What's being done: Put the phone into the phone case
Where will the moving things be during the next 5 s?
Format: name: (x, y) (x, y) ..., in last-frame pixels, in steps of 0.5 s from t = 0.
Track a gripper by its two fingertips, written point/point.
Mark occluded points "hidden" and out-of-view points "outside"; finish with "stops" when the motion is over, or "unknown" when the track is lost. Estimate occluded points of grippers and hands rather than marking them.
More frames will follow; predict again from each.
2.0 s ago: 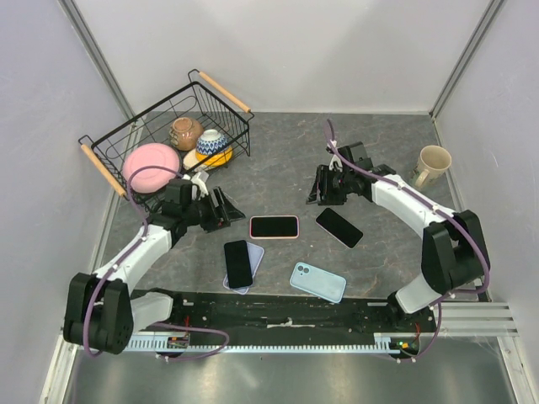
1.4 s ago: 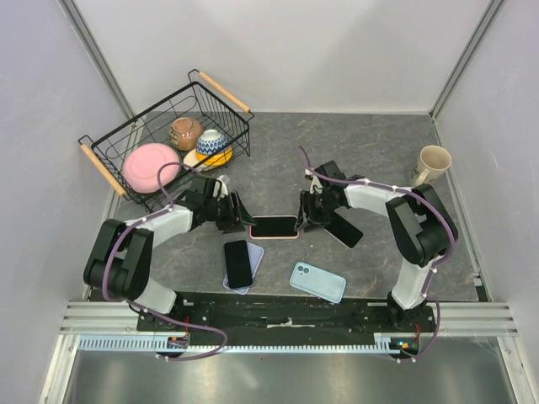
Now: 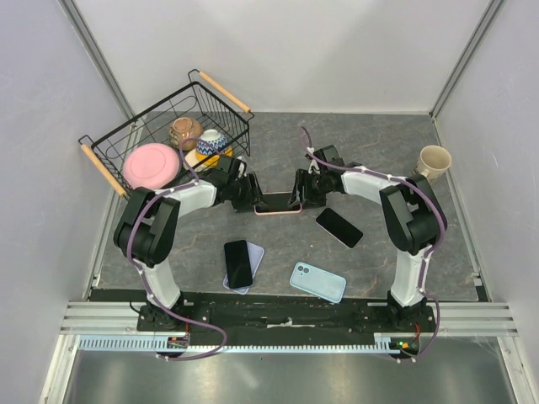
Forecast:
light blue phone case: (318, 282) (318, 282) (318, 282) (318, 282) (318, 282) (311, 264) (301, 247) (292, 244) stops
robot's left gripper: (255, 209)/(268, 204) (264, 222)/(278, 221) (282, 260)/(295, 263) (290, 274)/(301, 279) (296, 270)/(296, 270) (290, 250)/(290, 250) (273, 233)/(273, 233) (267, 237)/(269, 237) (262, 224)/(283, 227) (264, 211)/(278, 209) (283, 205)/(297, 203)
robot's right gripper: (290, 204)/(304, 207) (299, 207)/(317, 208) (328, 208)/(349, 211) (336, 211)/(357, 215) (336, 211)/(357, 215) (336, 212)/(357, 216) (336, 213)/(357, 217) (336, 213)/(357, 217) (336, 213)/(357, 217) (339, 213)/(360, 217) (355, 220)/(375, 229)

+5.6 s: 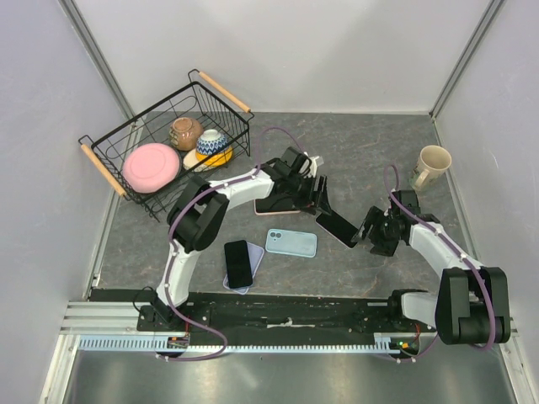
black phone: (339, 228) (339, 228) (338, 228) (337, 226) (335, 224) (301, 196) (268, 188) (253, 196) stops
robot's left gripper: (316, 213)/(330, 213) (318, 214)/(331, 214) (320, 215)/(329, 214) (322, 216)/(329, 215) (333, 221)/(333, 221) (308, 195)/(308, 195) (249, 189)/(249, 189) (246, 196)/(246, 196) stops
robot's right gripper: (353, 239)/(370, 250) (351, 235)/(363, 244) (350, 234)/(359, 240) (350, 233)/(358, 239) (349, 232)/(356, 238) (346, 206)/(358, 213) (328, 201)/(343, 208) (297, 190)/(305, 191) (282, 199)/(286, 195) (276, 199)/(278, 197) (276, 198)/(276, 198)

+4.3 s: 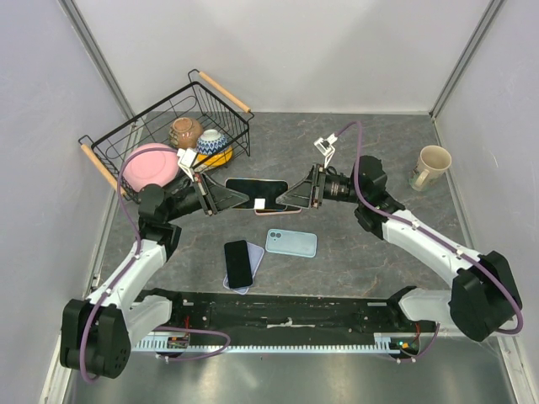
black phone: (257, 194) (255, 194) (259, 197) (282, 209) (308, 210) (317, 212) (301, 220) (294, 230) (294, 233) (292, 237) (291, 239)
robot's left gripper: (248, 196)/(248, 196) (247, 197)/(247, 197) (246, 195)/(249, 197) (237, 195)/(254, 197) (262, 217)/(281, 223) (268, 215)/(287, 221) (249, 221)/(267, 225) (244, 221)/(262, 222) (245, 221)/(262, 223) (246, 221)/(263, 223) (258, 229)/(273, 230)
robot's right gripper: (277, 199)/(279, 197) (276, 197)/(276, 197) (276, 197)/(276, 197) (300, 213)/(300, 213) (332, 215)/(332, 215) (332, 215)/(332, 215) (318, 221)/(318, 221) (310, 233)/(310, 233) (309, 236)/(309, 236) (308, 239)/(308, 239) (308, 241)/(308, 241)

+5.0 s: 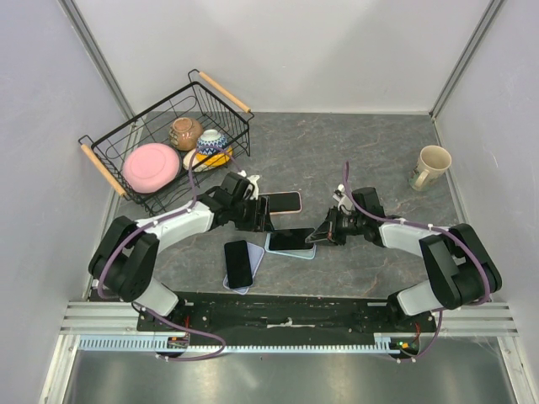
robot's left gripper: (259, 230)/(273, 230) (265, 240)/(278, 240) (265, 239)/(278, 239) (259, 210)/(272, 211) (267, 221)/(275, 222) (282, 237)/(286, 238) (288, 244)/(290, 245) (292, 242)/(292, 242) stops
robot's right gripper: (308, 241)/(308, 241) (307, 243)/(307, 243) (306, 244)/(306, 244) (306, 243)/(306, 243) (306, 242)/(306, 242) (306, 244)/(306, 244) (305, 244)/(307, 245) (302, 243)/(309, 245) (303, 242)/(314, 243) (317, 230)/(335, 231) (313, 230)/(324, 234)

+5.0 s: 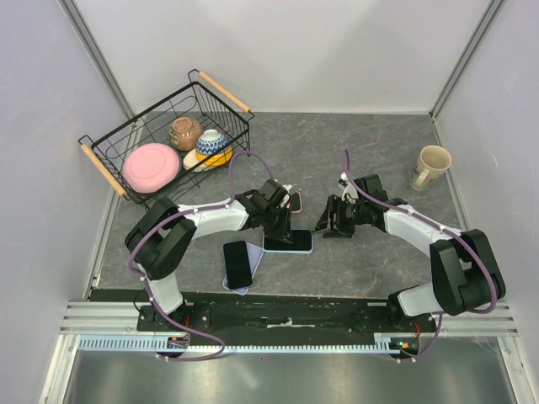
robot's left gripper: (292, 241)/(292, 241) (291, 241)/(291, 241) (290, 240)/(290, 240) (288, 241)/(288, 241) (288, 241)/(288, 241) (288, 241)/(288, 241) (288, 241)/(288, 241) (287, 241)/(287, 241) (284, 240)/(284, 240) (281, 239)/(281, 239) (283, 231)/(283, 231)
robot's right gripper: (313, 231)/(323, 235) (312, 247)/(318, 249) (310, 250)/(313, 251) (310, 250)/(312, 251) (313, 244)/(317, 243) (308, 219)/(320, 221) (310, 232)/(318, 234) (309, 235)/(313, 236) (310, 237)/(313, 238) (310, 237)/(313, 237) (311, 230)/(315, 229)

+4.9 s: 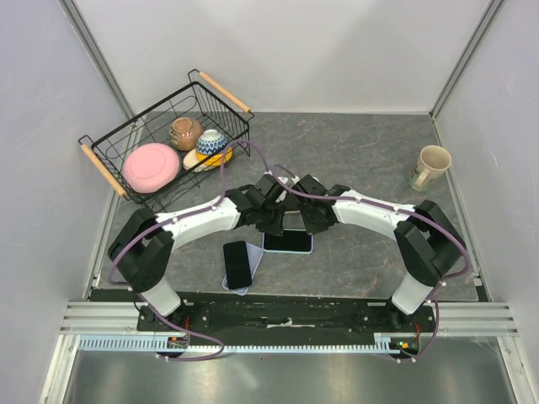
light blue phone case: (287, 241) (287, 241) (287, 241) (293, 240) (303, 240) (335, 230) (354, 223) stops
black phone: (287, 241) (287, 241) (287, 241) (293, 240) (303, 240) (335, 230) (354, 223) stops
robot's left gripper: (282, 233)/(282, 233) (266, 224)/(276, 223) (249, 225)/(259, 221) (257, 230)/(267, 226) (277, 242)/(281, 241) (313, 238)/(316, 237) (329, 228)/(334, 227) (286, 215)/(298, 214) (229, 219)/(245, 217) (219, 216)/(235, 213) (201, 204)/(217, 200)
robot's right gripper: (313, 231)/(314, 231) (307, 205)/(320, 204) (319, 202)/(338, 207) (318, 201)/(337, 206) (319, 200)/(338, 205) (324, 199)/(343, 204) (330, 201)/(350, 206) (331, 201)/(353, 204) (328, 204)/(350, 207) (290, 228)/(310, 224) (254, 254)/(267, 246)

